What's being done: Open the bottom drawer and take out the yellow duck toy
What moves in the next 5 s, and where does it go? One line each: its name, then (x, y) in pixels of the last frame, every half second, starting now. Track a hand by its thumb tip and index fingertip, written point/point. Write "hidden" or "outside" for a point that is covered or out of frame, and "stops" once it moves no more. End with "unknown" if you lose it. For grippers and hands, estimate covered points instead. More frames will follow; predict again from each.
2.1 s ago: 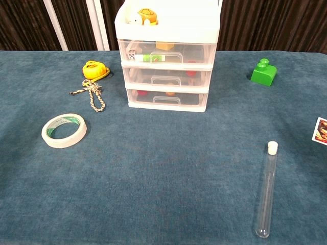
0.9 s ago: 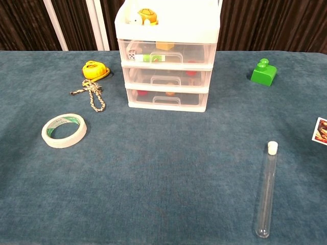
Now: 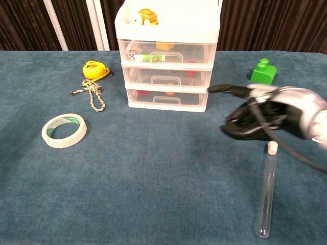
black and silver robot hand: (223, 127)/(208, 90) (172, 128)/(168, 101) (162, 129)/(163, 106) (158, 125)/(160, 106) (155, 125)/(157, 108) (160, 118)/(162, 104) (159, 119)/(162, 104) (157, 119)/(160, 104) (155, 118)/(157, 104) (153, 117)/(155, 104) (151, 118)/(153, 104)

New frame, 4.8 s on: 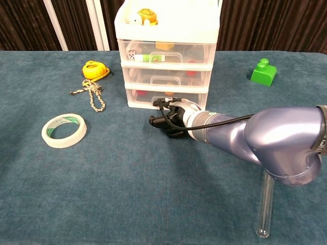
clear plastic drawer: (167, 98) (164, 99) (162, 101) (159, 105) (157, 107) (157, 108) (157, 108) (157, 108) (157, 108) (157, 108) (155, 115)
yellow duck toy: (170, 90) (167, 91) (166, 94) (164, 99) (162, 103) (162, 104) (162, 104) (162, 104) (162, 104) (161, 104) (158, 112)
black and silver robot hand: (152, 117)/(154, 104) (150, 120)/(151, 105) (149, 124)/(148, 108) (147, 131)/(144, 115) (144, 140)/(138, 125) (147, 141)/(138, 125) (157, 120)/(148, 102) (165, 114)/(155, 96) (166, 121)/(157, 103) (166, 125)/(156, 108) (162, 128)/(151, 117)

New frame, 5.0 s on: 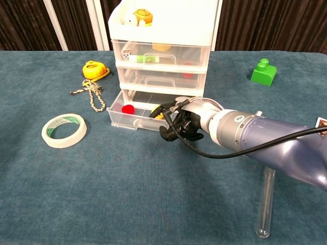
clear plastic drawer: (155, 115) (154, 120) stops
yellow duck toy: (158, 112) (157, 117) stops
black and silver robot hand: (162, 128)/(151, 117) (164, 133)/(150, 123) (163, 140)/(153, 116) (167, 112)/(155, 81) (166, 103)/(150, 80) (162, 115)/(143, 94) (166, 120)/(144, 101) (170, 125)/(143, 110) (172, 126)/(145, 113) (170, 127)/(147, 115) (168, 126)/(151, 117)

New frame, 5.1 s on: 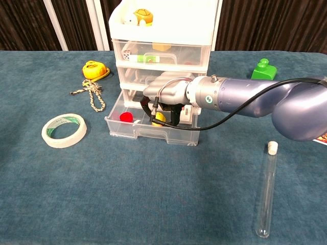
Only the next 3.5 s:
yellow duck toy: (158, 119) (159, 120) (158, 118) (166, 108) (201, 96) (227, 120) (228, 128) (228, 128)
black and silver robot hand: (168, 126)/(152, 117) (166, 126)/(153, 119) (164, 124)/(151, 116) (172, 115)/(160, 106) (208, 104)/(194, 93) (234, 127)/(221, 117) (238, 136)/(213, 121) (262, 123)/(228, 100)

